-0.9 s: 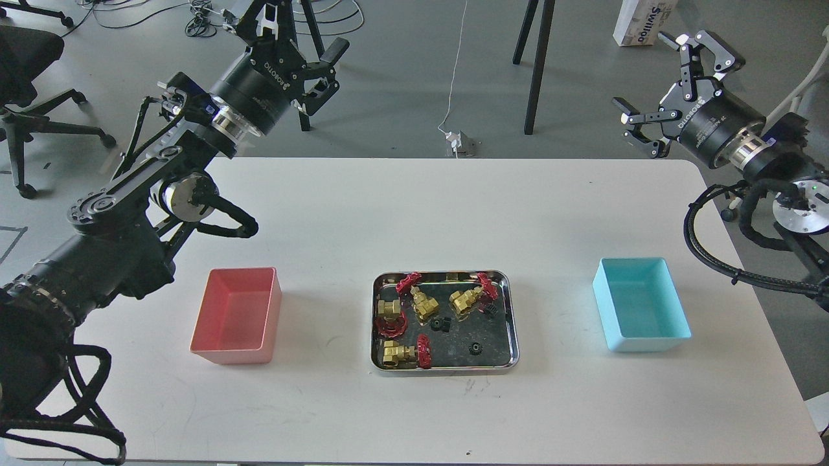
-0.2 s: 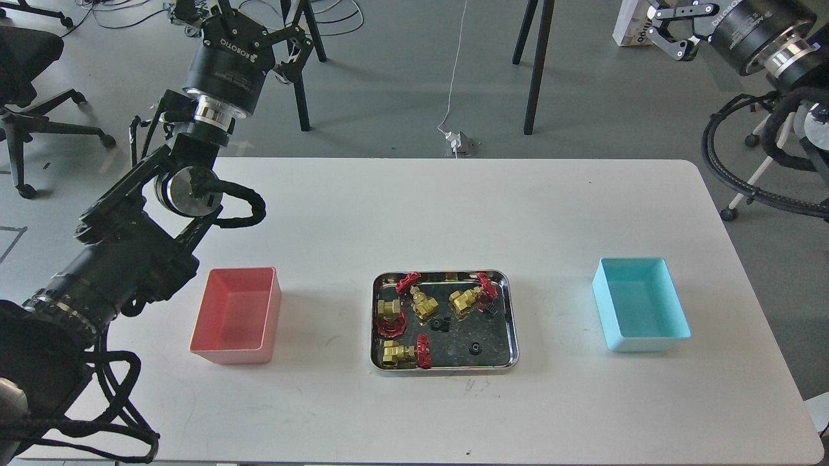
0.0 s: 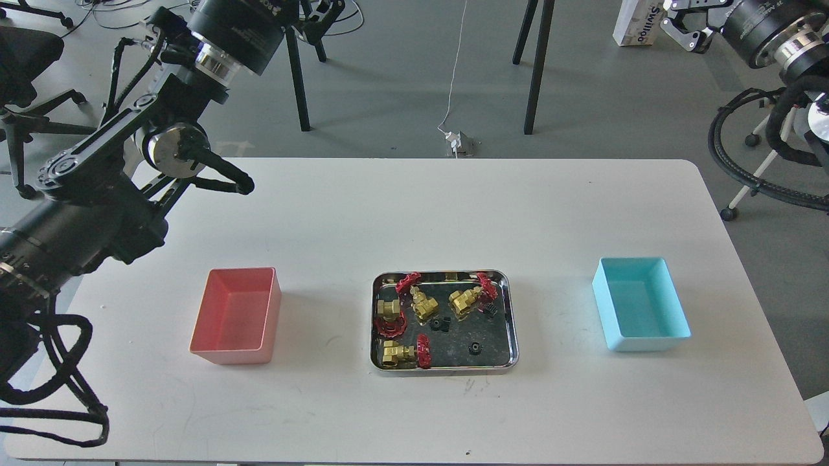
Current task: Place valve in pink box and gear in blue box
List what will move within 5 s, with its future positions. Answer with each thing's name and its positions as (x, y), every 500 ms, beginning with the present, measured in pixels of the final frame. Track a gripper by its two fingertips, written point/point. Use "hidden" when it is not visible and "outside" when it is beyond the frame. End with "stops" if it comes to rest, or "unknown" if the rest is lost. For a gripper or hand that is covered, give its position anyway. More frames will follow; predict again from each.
brass valve with red handwheel: (390, 317) (390, 317) (390, 317) (390, 317) (390, 317) (390, 317) (390, 305) (354, 271) (241, 259) (231, 293) (233, 308)
robot's left gripper: outside (461, 256)/(426, 223) (391, 316)/(374, 271) (388, 329)/(370, 287) (392, 328)/(378, 297) (391, 322)/(383, 302) (391, 313)/(388, 306) (383, 278)/(380, 271) (236, 257)/(232, 251) (227, 294)/(221, 287) (236, 313)/(219, 292)
robot's right gripper: outside outside/(668, 12) outside/(704, 1) outside outside/(677, 12) outside/(676, 23) outside/(676, 30) outside/(673, 25) outside outside outside/(647, 15)

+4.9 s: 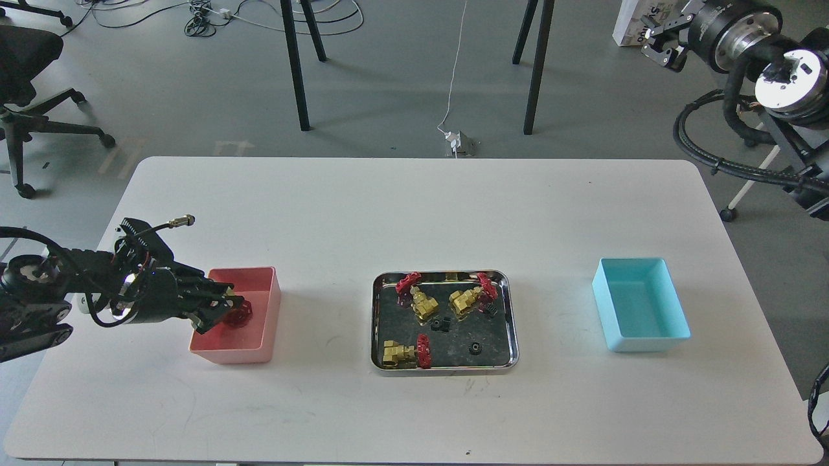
small black gear: (474, 348) (474, 348) (474, 348) hidden hidden hidden hidden hidden hidden hidden (640, 327)
robot's left gripper: (234, 313)/(218, 296) (260, 236)/(233, 224) outside/(318, 28) outside/(350, 46) (322, 23)/(352, 71) (325, 35)/(354, 82) (326, 42)/(355, 88) (327, 48)/(356, 93) (346, 51)/(375, 97) (362, 57)/(390, 102) (327, 0)/(358, 53)
robot's right gripper: outside/(645, 15) (612, 5)/(603, 70) (467, 224)/(512, 211) (462, 328)/(480, 306) (469, 343)/(485, 320) (461, 355)/(477, 332) (468, 358)/(477, 345) (475, 349)/(478, 345) (641, 238)/(645, 237) (640, 283)/(692, 275) (662, 25)/(652, 89)

